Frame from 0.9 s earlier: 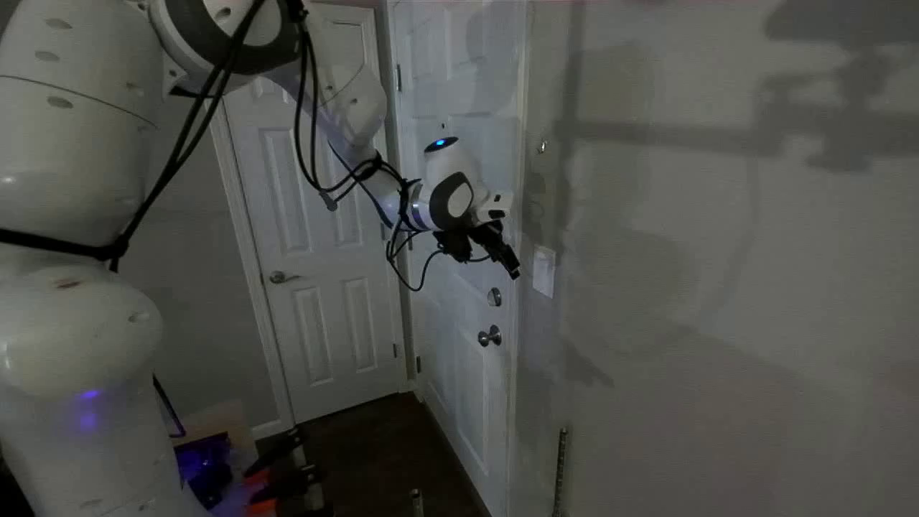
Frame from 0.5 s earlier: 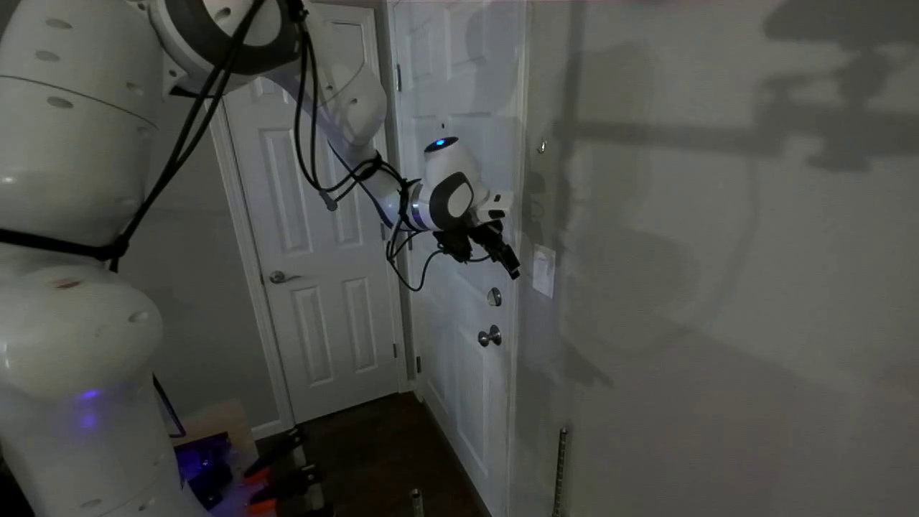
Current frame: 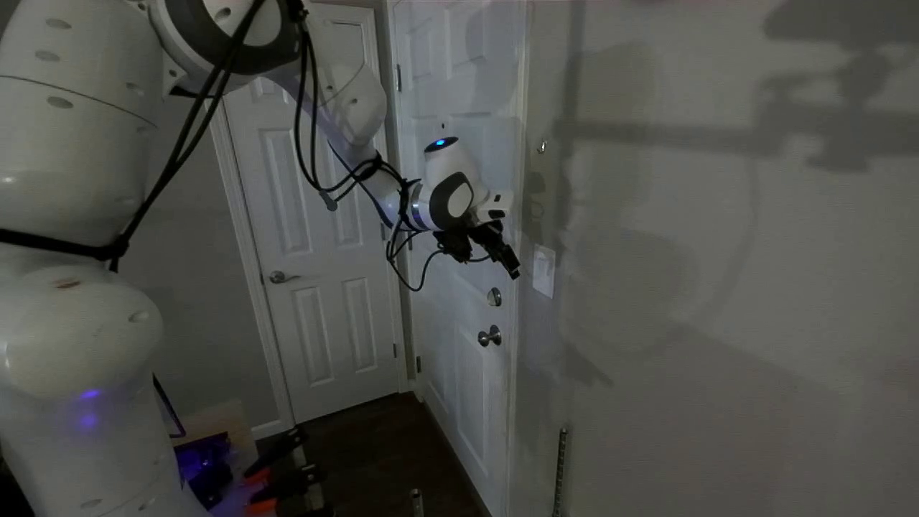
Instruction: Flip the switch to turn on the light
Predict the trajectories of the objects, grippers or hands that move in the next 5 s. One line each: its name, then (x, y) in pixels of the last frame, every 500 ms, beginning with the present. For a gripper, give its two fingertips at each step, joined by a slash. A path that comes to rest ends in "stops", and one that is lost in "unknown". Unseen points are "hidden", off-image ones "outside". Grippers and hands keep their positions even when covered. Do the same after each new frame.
gripper: (515, 277)/(497, 261) (515, 277)/(497, 261) (515, 277)/(497, 261) (515, 277)/(497, 261) (515, 277)/(497, 261) (505, 276)/(487, 261) (500, 286)/(483, 271) (510, 289)/(495, 274) (510, 295)/(500, 285) (510, 292)/(508, 290) (519, 286)/(519, 285)

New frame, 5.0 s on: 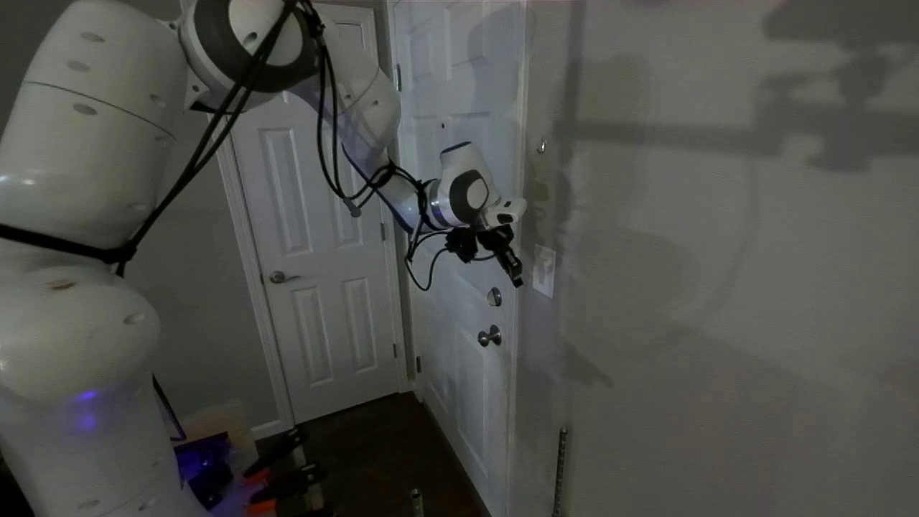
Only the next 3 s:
gripper: (519, 286)/(519, 285) (528, 283)/(527, 283) (535, 278)/(535, 278) (541, 270)/(541, 270) (542, 269)/(542, 269) (538, 268)/(537, 267) (521, 241)/(521, 241)

